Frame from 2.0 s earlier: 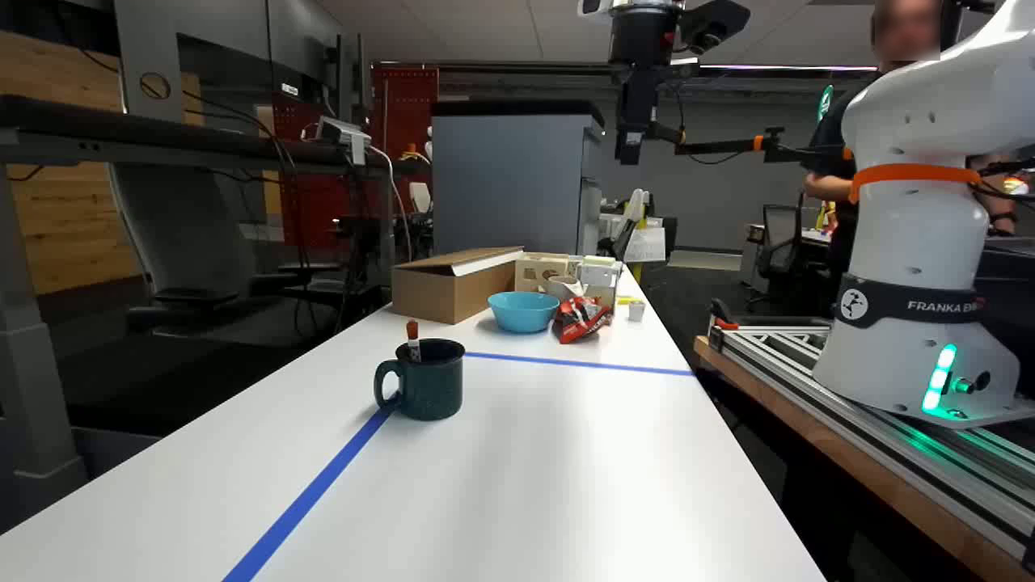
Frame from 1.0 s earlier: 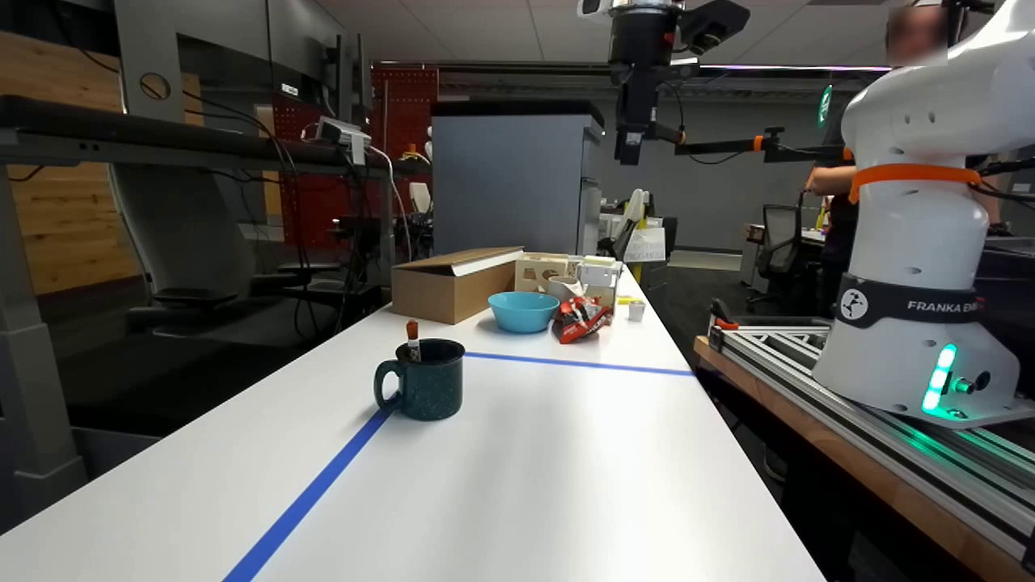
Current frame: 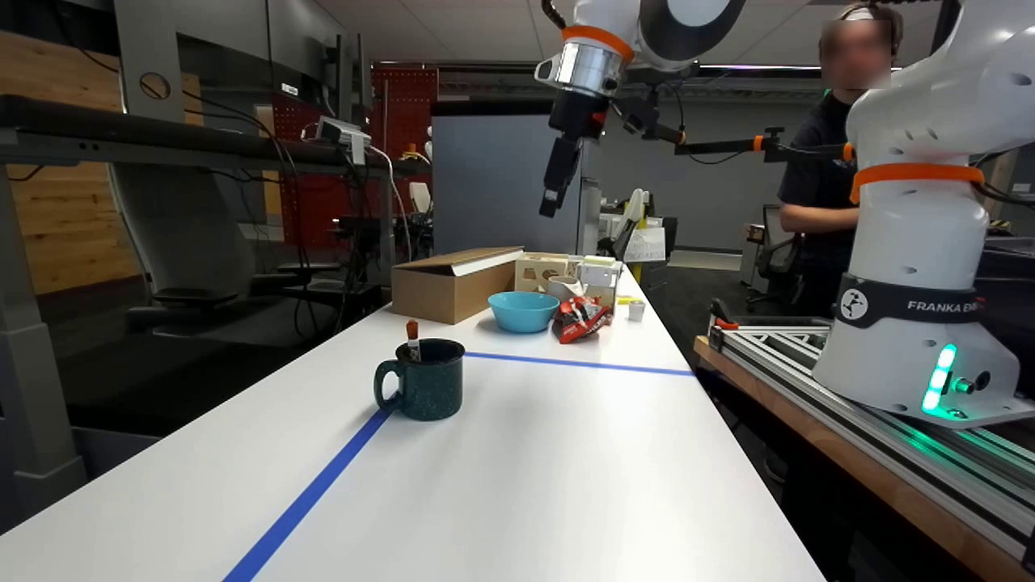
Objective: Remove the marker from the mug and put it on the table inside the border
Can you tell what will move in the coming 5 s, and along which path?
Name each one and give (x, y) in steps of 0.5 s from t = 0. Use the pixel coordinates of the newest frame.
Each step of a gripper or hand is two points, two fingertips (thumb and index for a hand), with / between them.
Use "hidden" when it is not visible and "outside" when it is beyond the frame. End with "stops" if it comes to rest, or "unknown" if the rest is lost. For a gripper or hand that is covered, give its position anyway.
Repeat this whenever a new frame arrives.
human hand: outside outside outside outside outside (817, 193)/(845, 193) (821, 206)/(851, 208) stops
gripper: (553, 207)/(547, 216) (511, 236)/(500, 248) (476, 256)/(461, 269) (459, 281)/(444, 300) (453, 286)/(437, 305) (445, 274)/(427, 292) (438, 295)/(420, 315) (432, 312)/(414, 333) (425, 315)/(407, 336) (407, 328)/(398, 338) (402, 334)/(397, 338)

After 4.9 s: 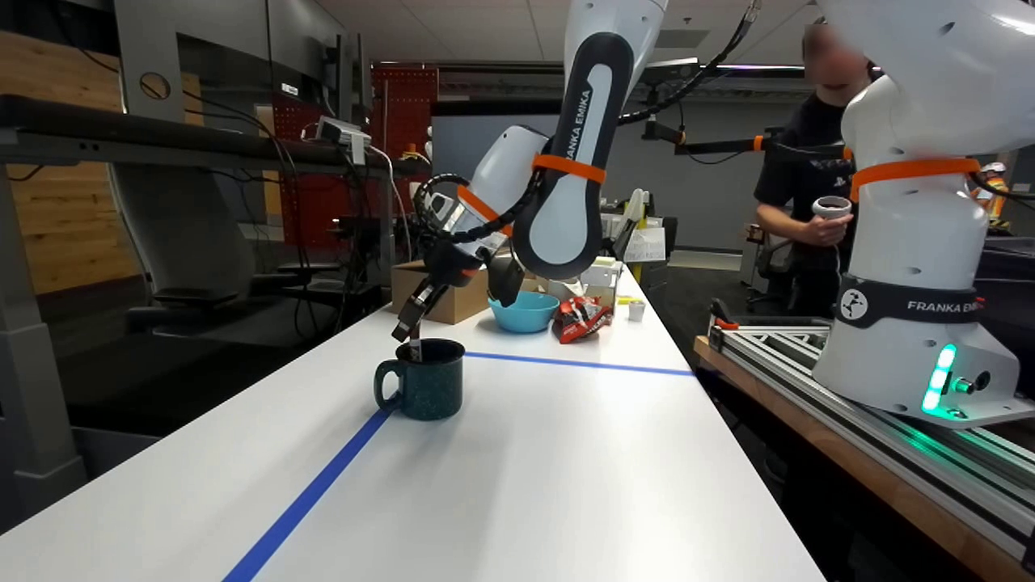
red-capped Expo marker: (419, 362) (417, 356) (416, 315) (402, 294) (385, 315) (391, 370) (399, 404) (407, 427) stops
human hand: (818, 213)/(851, 217) (821, 189)/(849, 192) (843, 165)/(852, 175) outside outside outside outside outside outside outside outside
gripper: (402, 334)/(398, 338) (401, 329)/(397, 334) (395, 293)/(390, 297) (379, 264)/(373, 268) (354, 280)/(348, 286) (349, 334)/(344, 343) (361, 399)/(359, 409) (359, 430)/(357, 440) (348, 422)/(342, 448) (344, 373)/(328, 421) (381, 314)/(356, 354)

